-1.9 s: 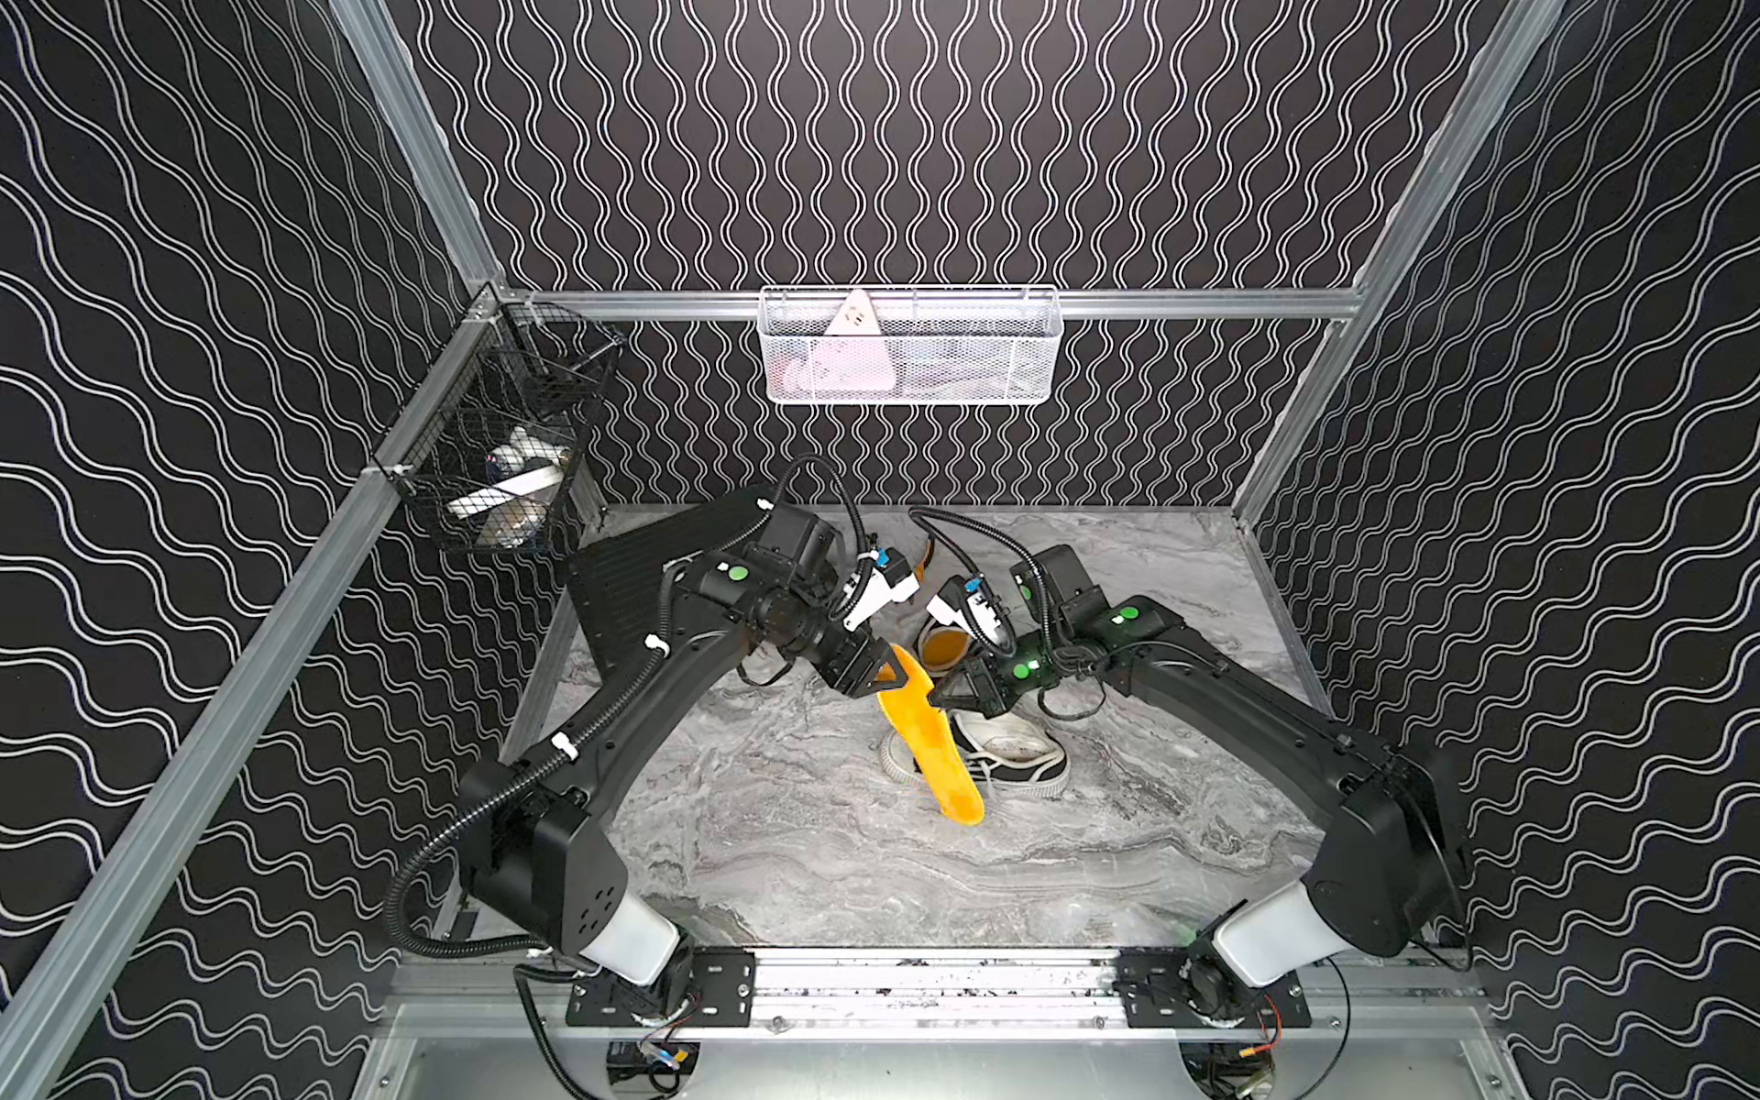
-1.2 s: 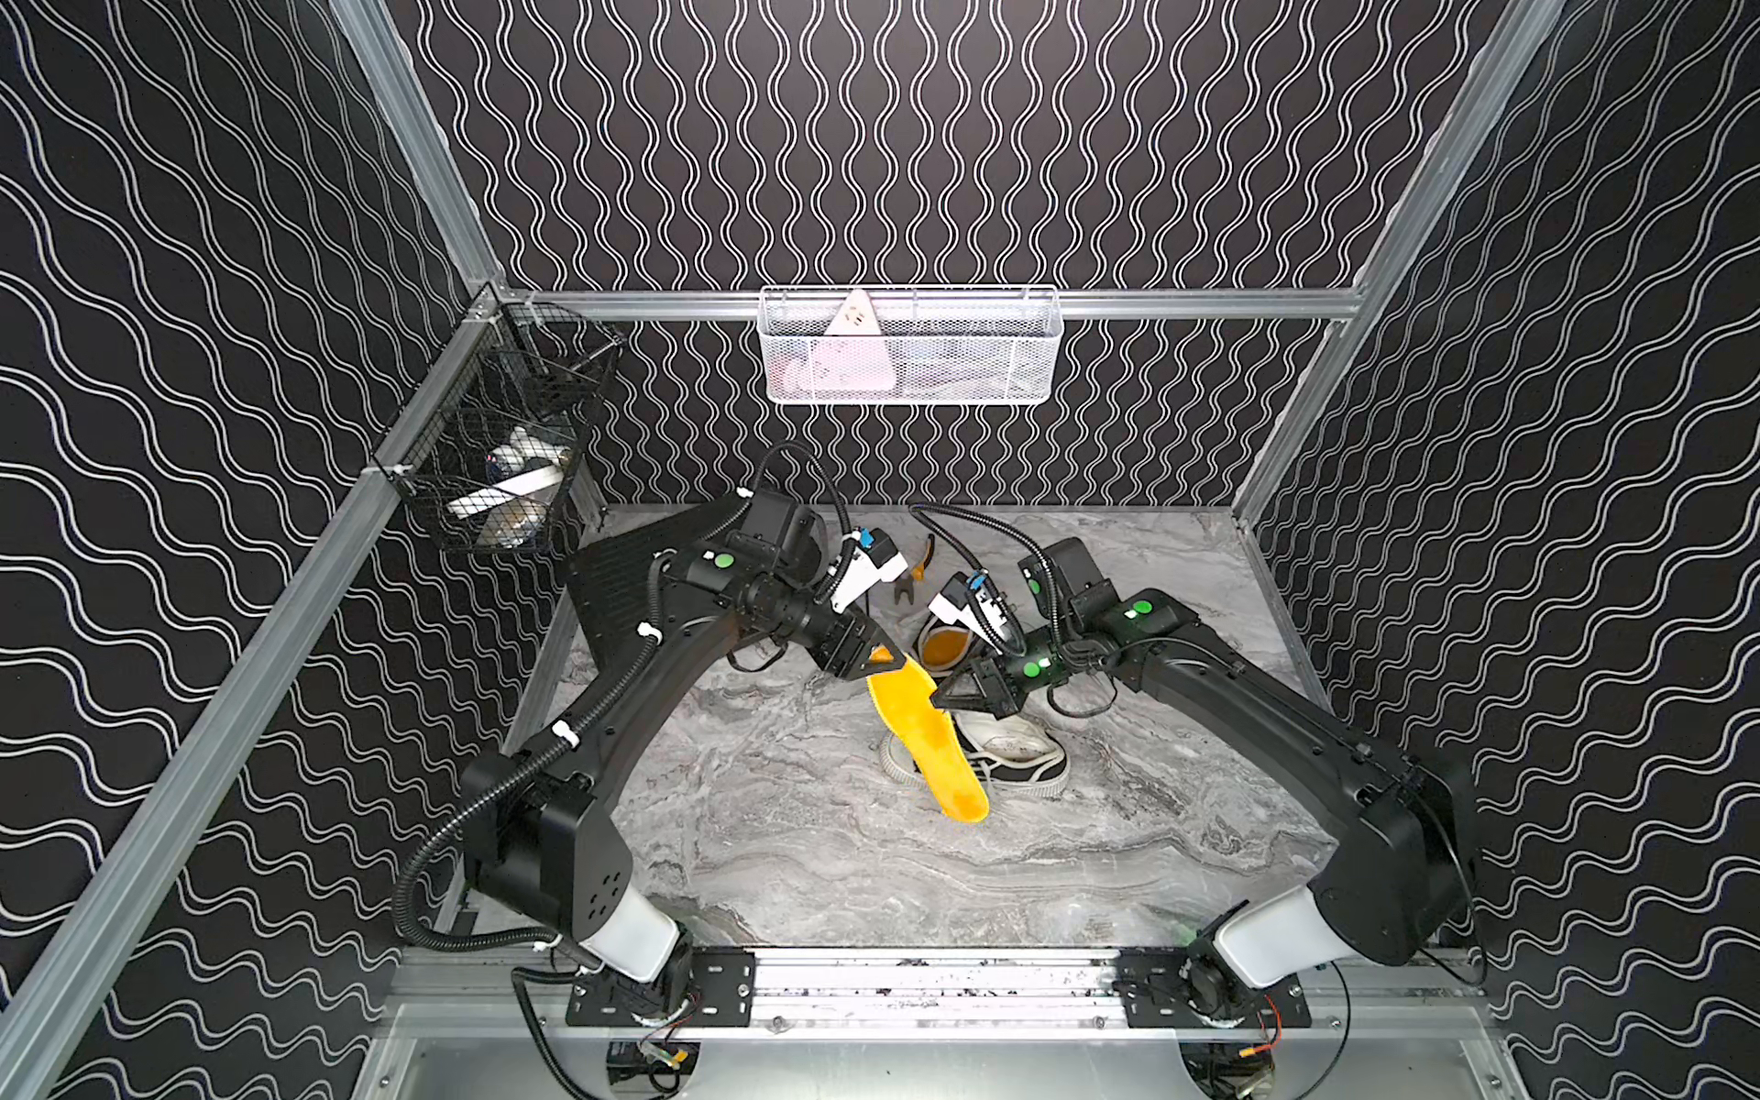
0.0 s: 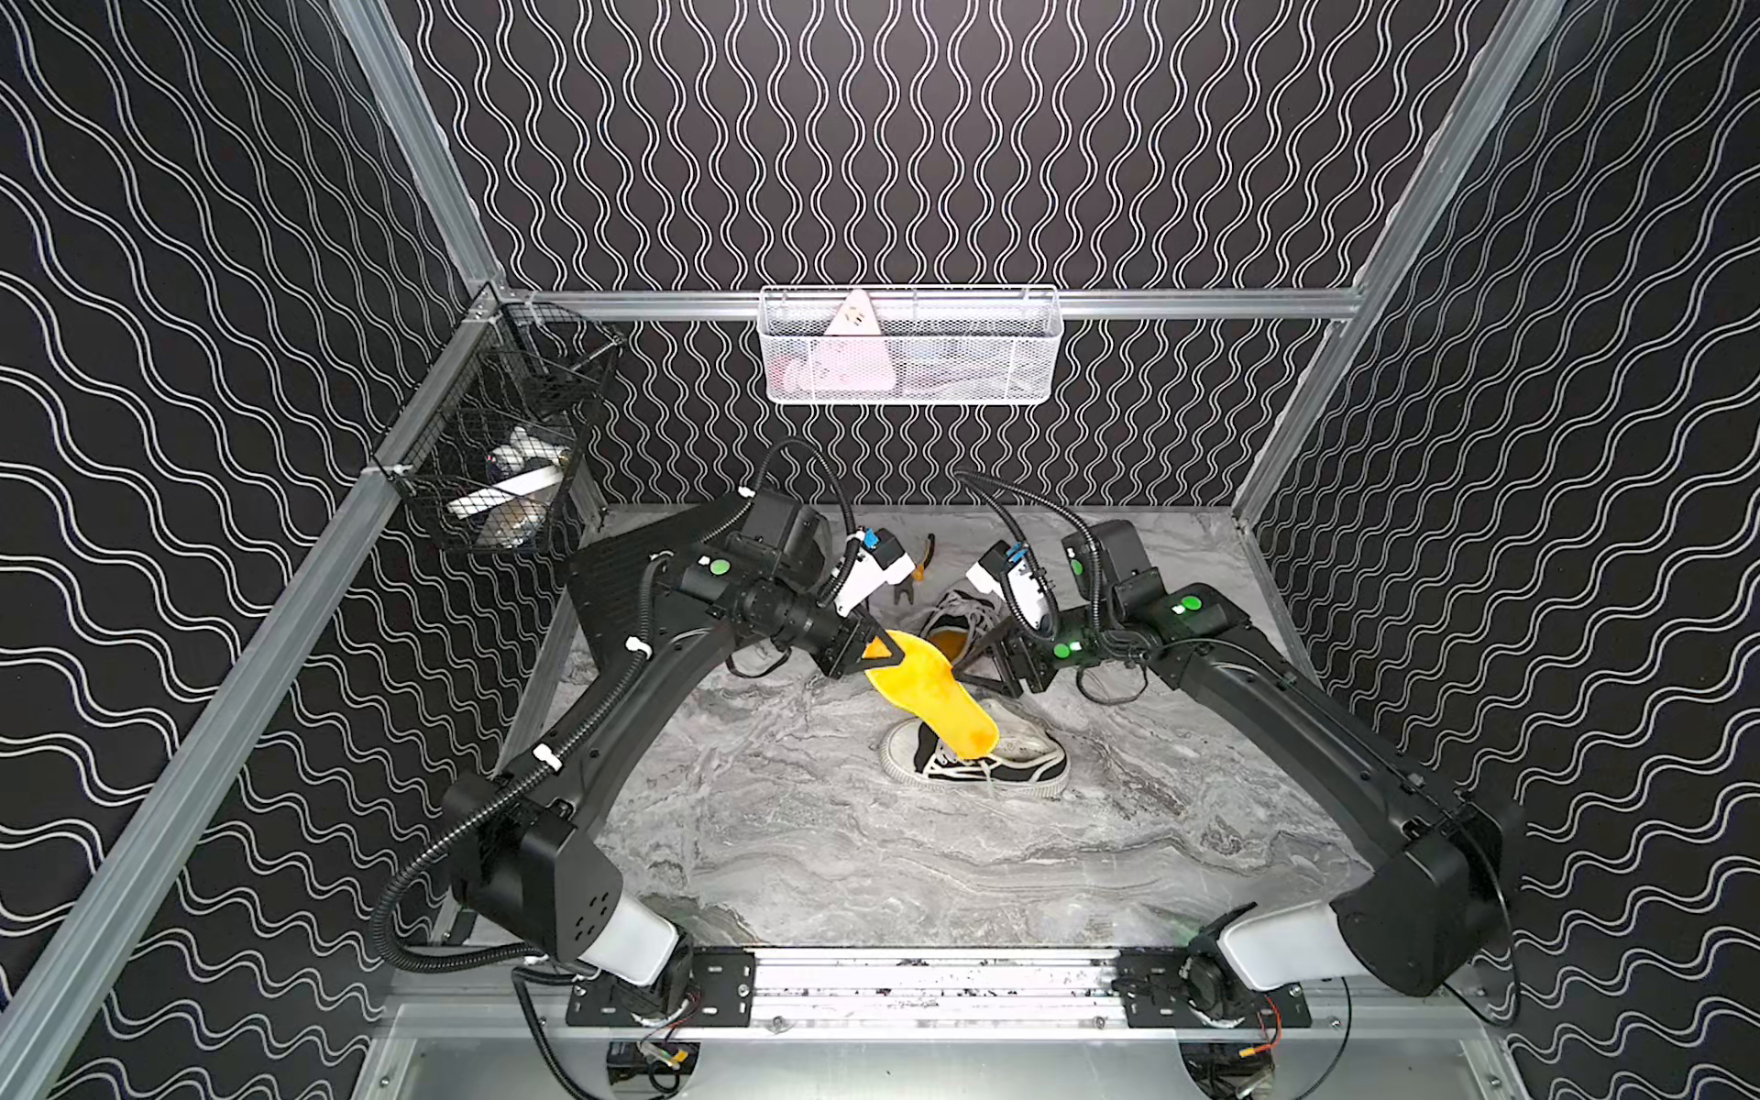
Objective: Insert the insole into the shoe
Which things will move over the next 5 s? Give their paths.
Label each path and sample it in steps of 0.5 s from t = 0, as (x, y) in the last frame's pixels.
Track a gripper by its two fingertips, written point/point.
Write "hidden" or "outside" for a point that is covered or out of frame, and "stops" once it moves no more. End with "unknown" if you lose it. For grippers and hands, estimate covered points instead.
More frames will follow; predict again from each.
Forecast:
robot's right gripper: (953, 674)/(975, 649) (922, 680)/(937, 653) (936, 695)/(963, 661) (930, 668)/(953, 639) (944, 676)/(952, 665) (930, 687)/(958, 649) (912, 696)/(942, 646) (909, 678)/(933, 639) (906, 689)/(934, 635) stops

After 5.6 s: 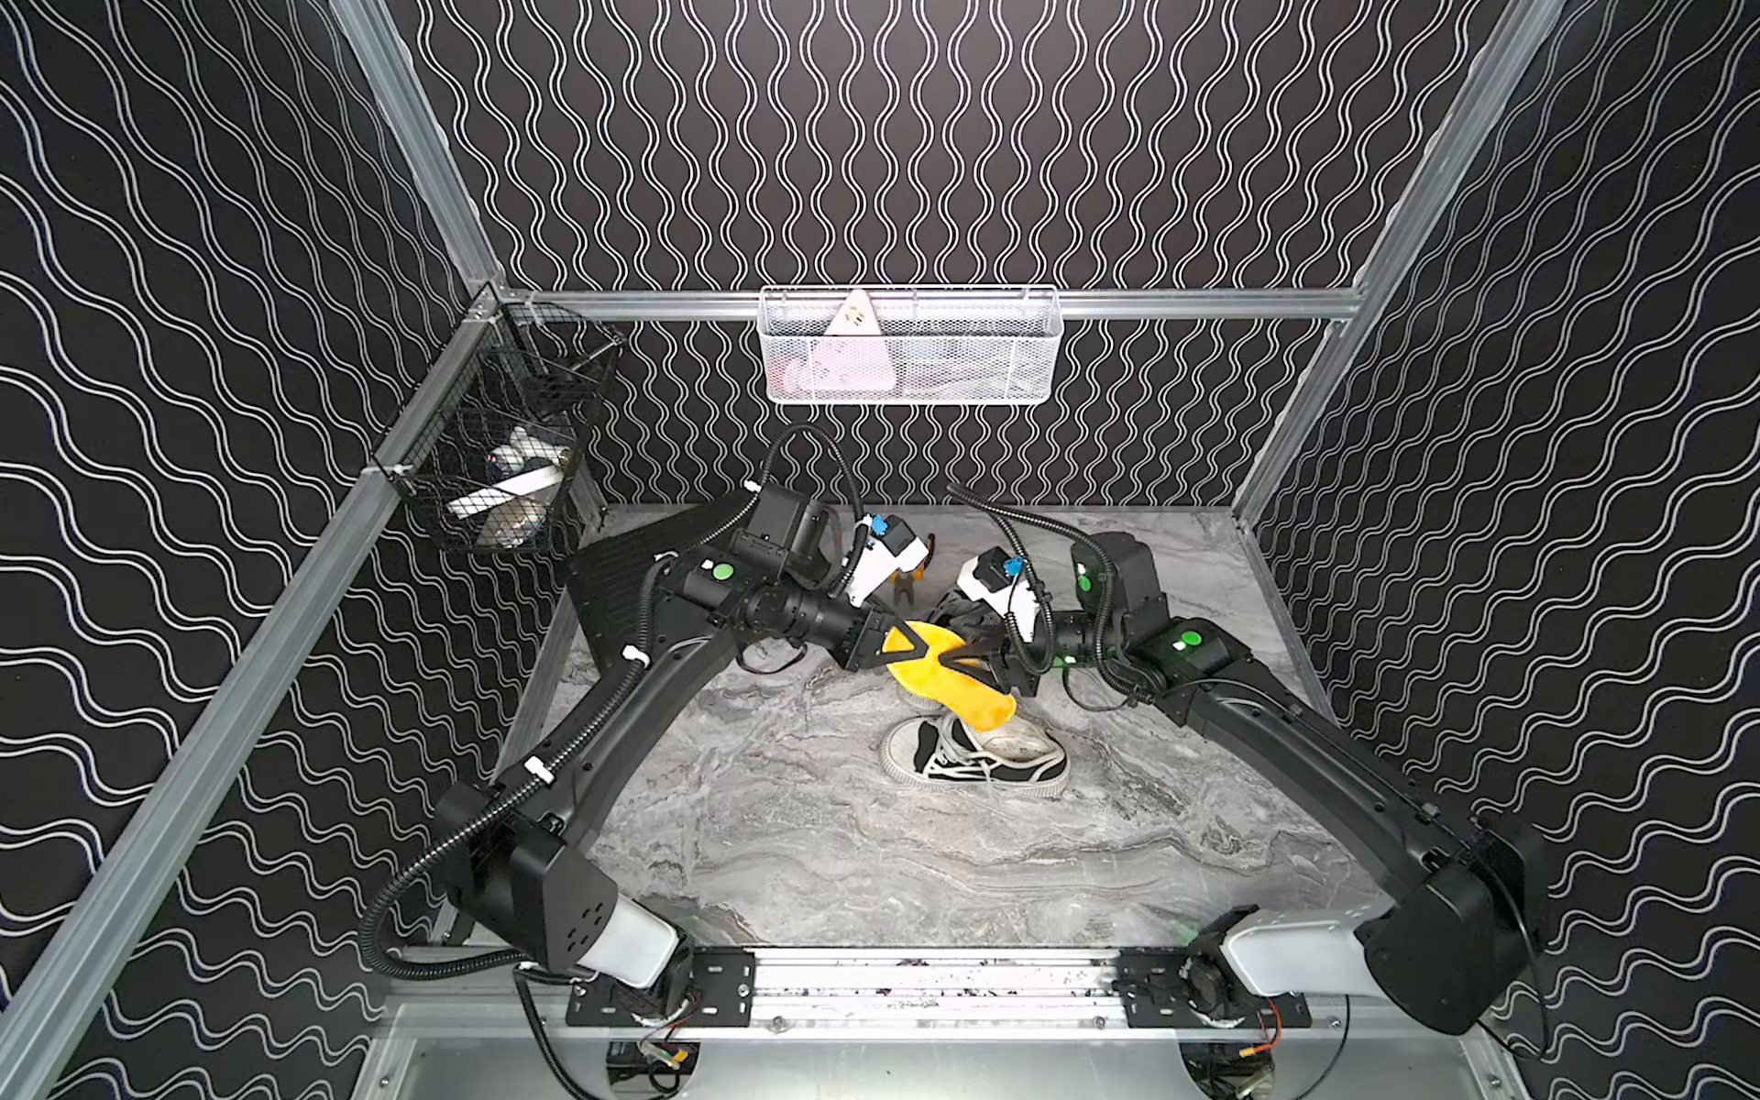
yellow insole: (946, 674) (952, 675) (955, 688) (951, 693) (936, 683) (931, 676) (941, 676) (945, 679) (926, 668) (921, 665) (916, 654)
robot's left gripper: (924, 649)/(926, 651) (926, 646)/(928, 647) (925, 642)/(927, 642) (915, 645)/(917, 645) (895, 638)/(897, 638) (888, 641)/(890, 641) (895, 648)/(897, 648) (898, 645)/(901, 646) stops
robot's right gripper: (941, 657)/(952, 625) (936, 666)/(938, 658) (917, 700)/(937, 662) (908, 688)/(937, 641) (914, 667)/(938, 633) (912, 667)/(934, 633) (907, 680)/(934, 629) (899, 688)/(920, 636) (904, 694)/(924, 642) (894, 679)/(916, 625) (894, 671)/(909, 633)

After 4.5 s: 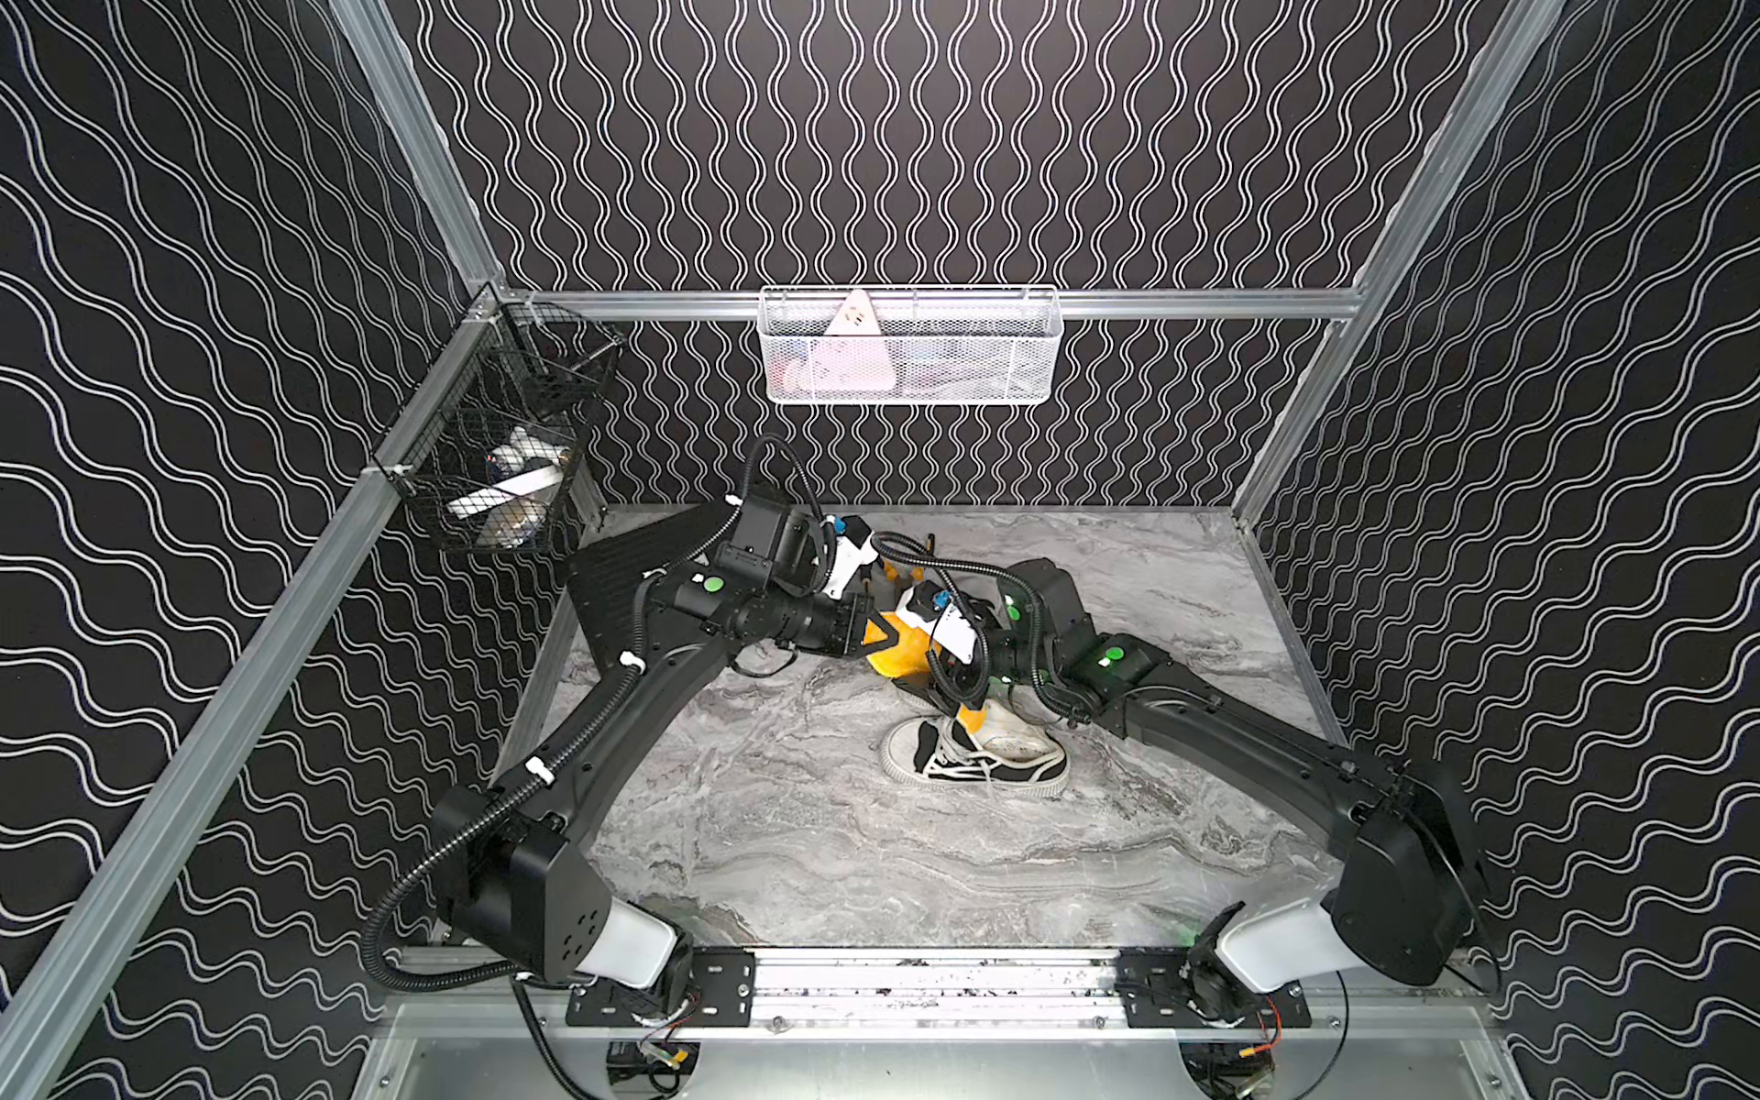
yellow insole: (921, 665) (916, 655) (916, 657) (923, 644) (986, 631) (1042, 640) (1077, 647) (1079, 651) (1061, 683) (1017, 770) (997, 796)
black and white sneaker: (973, 751) (973, 751) (973, 751) (973, 751) (973, 751) (973, 751) (973, 751) (973, 750) (965, 745) (941, 734) (931, 732)
robot's left gripper: (896, 639)/(898, 639) (893, 634)/(895, 635) (889, 632)/(892, 632) (875, 622)/(893, 621) (867, 631)/(902, 635) (951, 736)/(992, 744) (960, 730)/(999, 735) (965, 725)/(981, 726) (959, 705)/(962, 705) (930, 697)/(932, 697) (930, 685)/(932, 686)
robot's right gripper: (895, 681)/(918, 627) (893, 671)/(909, 631) (900, 666)/(911, 639) (898, 648)/(913, 620) (955, 626)/(976, 603) (1046, 630)/(1073, 615) (1051, 629)/(1079, 618) (1050, 631)/(1079, 620) (1037, 643)/(1064, 632) (985, 749)/(1010, 737) (965, 773)/(991, 761)

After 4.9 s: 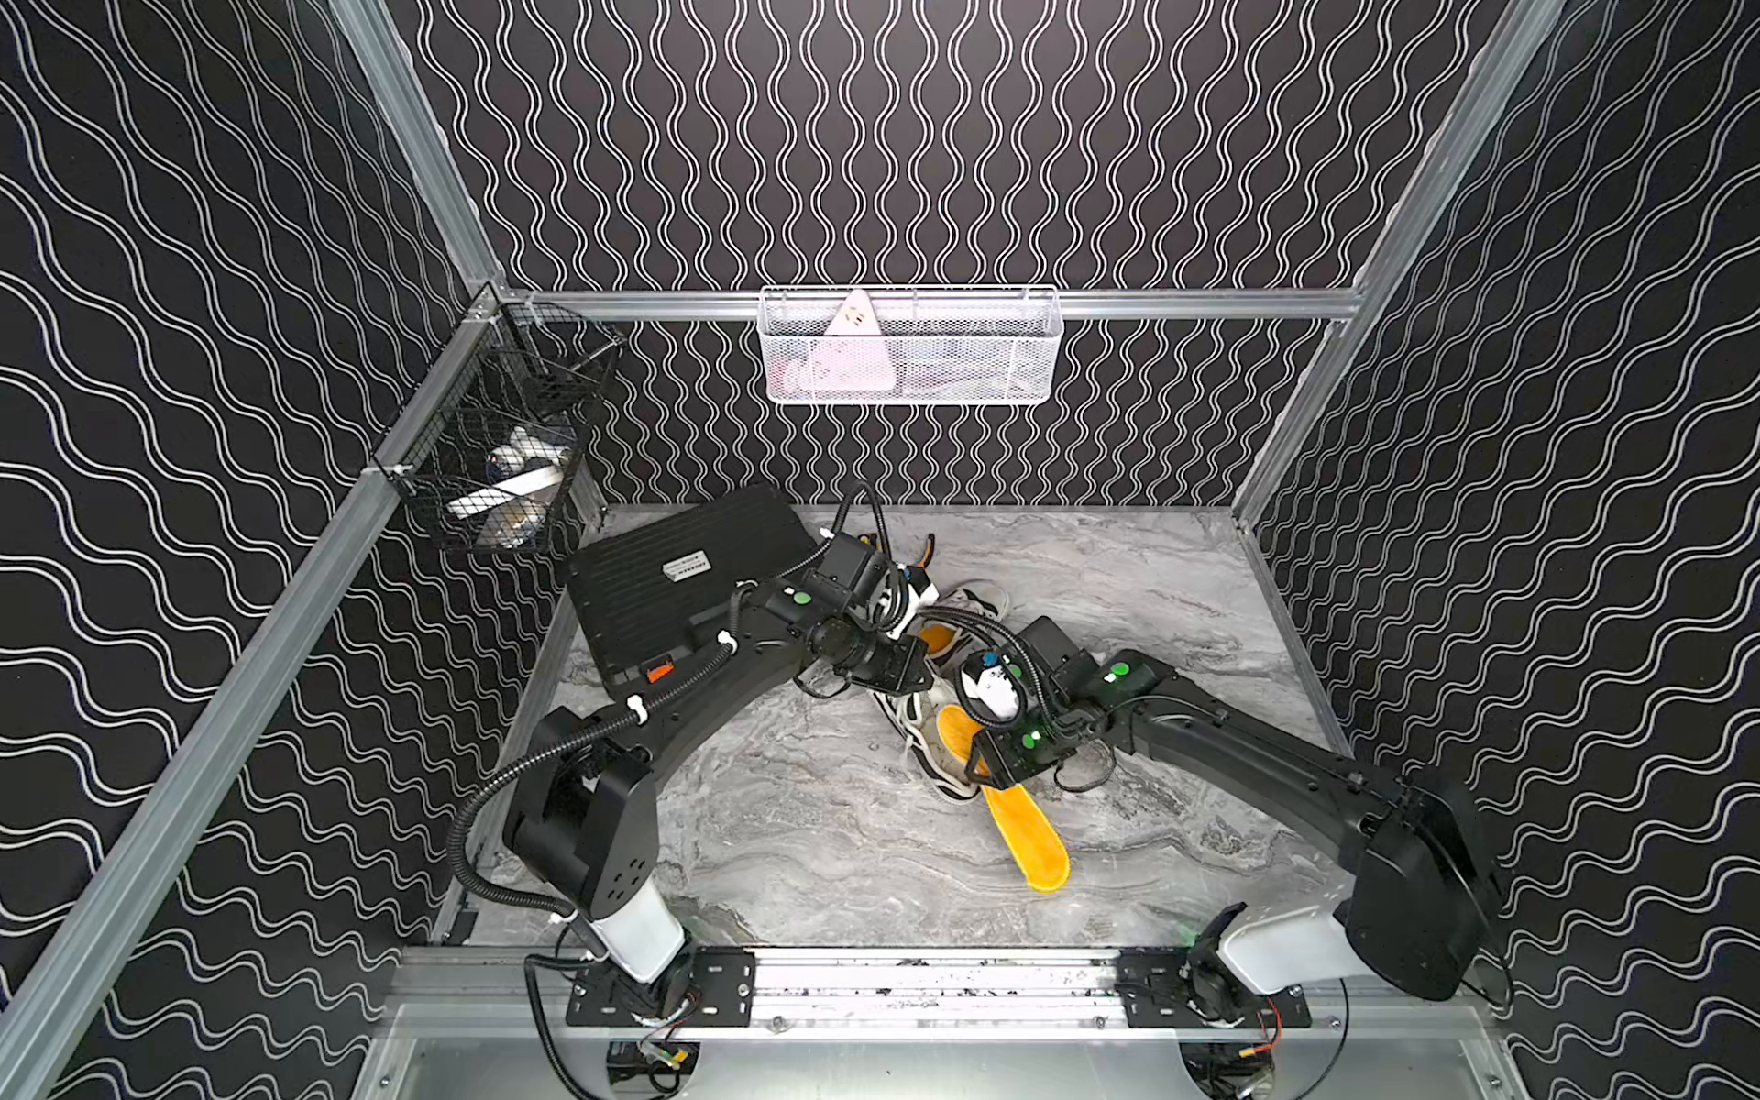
yellow insole: (1001, 797) (983, 792) (966, 784) (962, 784) (964, 782) (965, 797) (958, 786) (947, 784) stops
robot's left gripper: (931, 684)/(933, 685) (931, 689)/(933, 690) (923, 696)/(926, 696) (916, 701)/(918, 701) (915, 701)/(917, 702) (901, 699)/(903, 700) (916, 712)/(919, 713) (908, 711)/(910, 712) (902, 716)/(905, 717) stops
robot's right gripper: (969, 776)/(994, 764) (954, 773)/(980, 763) (934, 763)/(961, 758) (931, 758)/(959, 756) (932, 748)/(956, 743) (933, 772)/(955, 768) (919, 756)/(942, 754) (903, 750)/(937, 744) (939, 758)/(972, 755) (945, 762)/(975, 767) (961, 792)/(993, 806)

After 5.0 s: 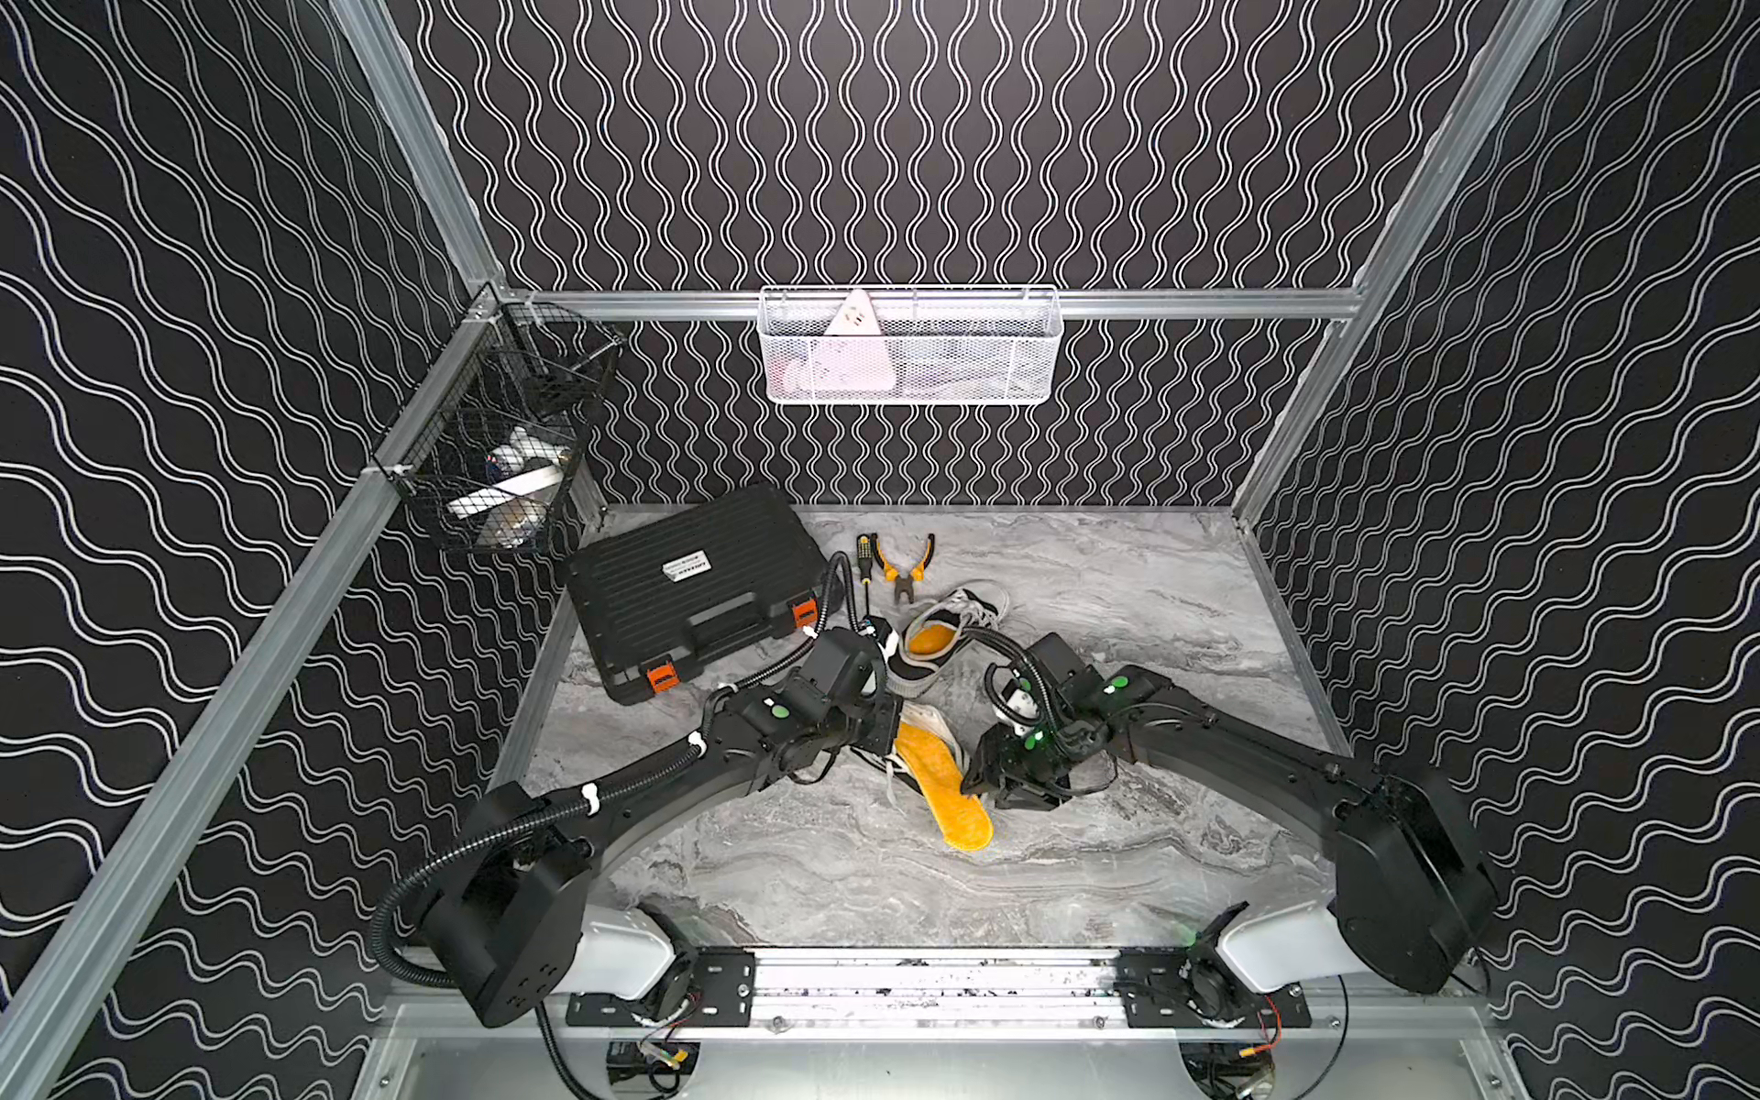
robot's right gripper: (962, 790)/(995, 803) (946, 776)/(963, 788) (939, 773)/(948, 779) (922, 780)/(942, 794) (931, 778)/(956, 797) (926, 791)/(948, 810) (940, 778)/(944, 781) (968, 753)/(972, 753) (971, 750)/(976, 749) (958, 755)/(994, 752) (966, 784)/(974, 785)

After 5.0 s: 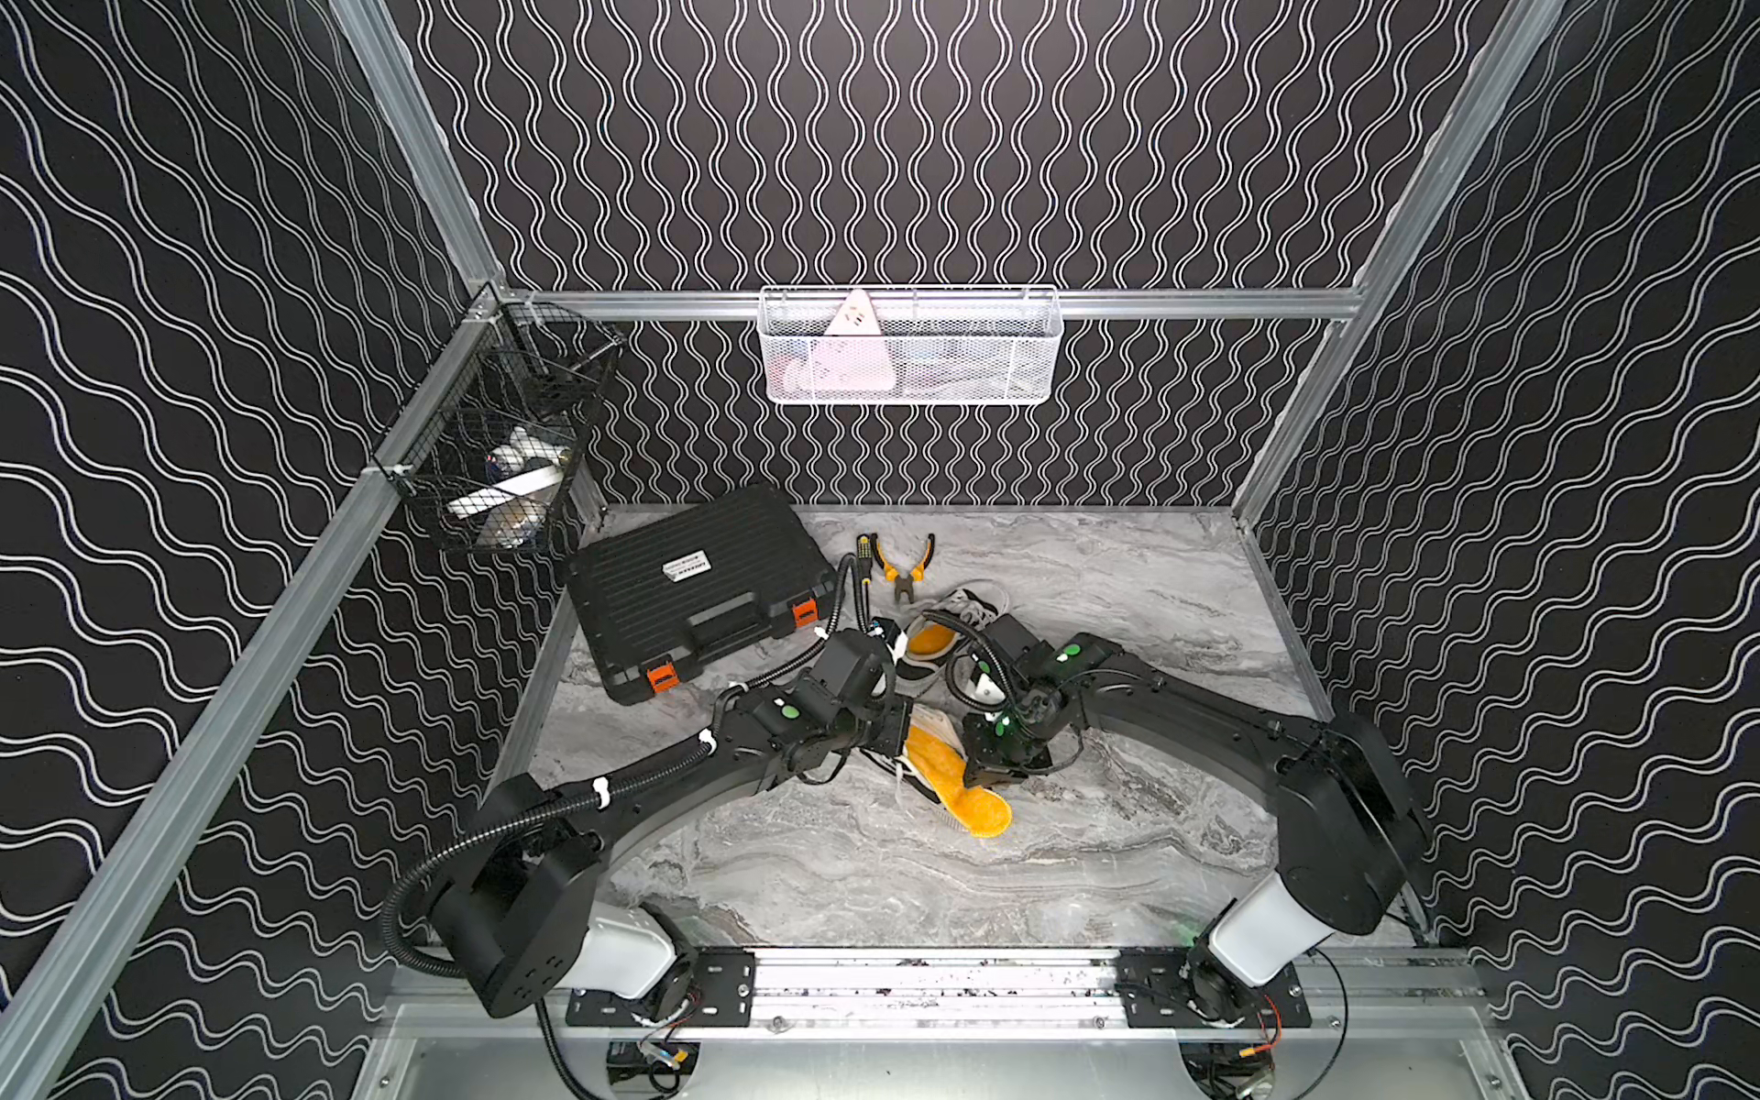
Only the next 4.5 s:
yellow insole: (951, 778) (947, 775) (964, 764) (954, 754) (939, 747) (933, 749) stops
robot's right gripper: (966, 783)/(973, 783) (955, 775)/(958, 774) (979, 759)/(984, 758) (963, 741)/(970, 738) (938, 738)/(945, 735) (913, 735)/(927, 731) (958, 719)/(994, 716) (957, 746)/(969, 748) (927, 741)/(934, 741) (956, 763)/(964, 761)

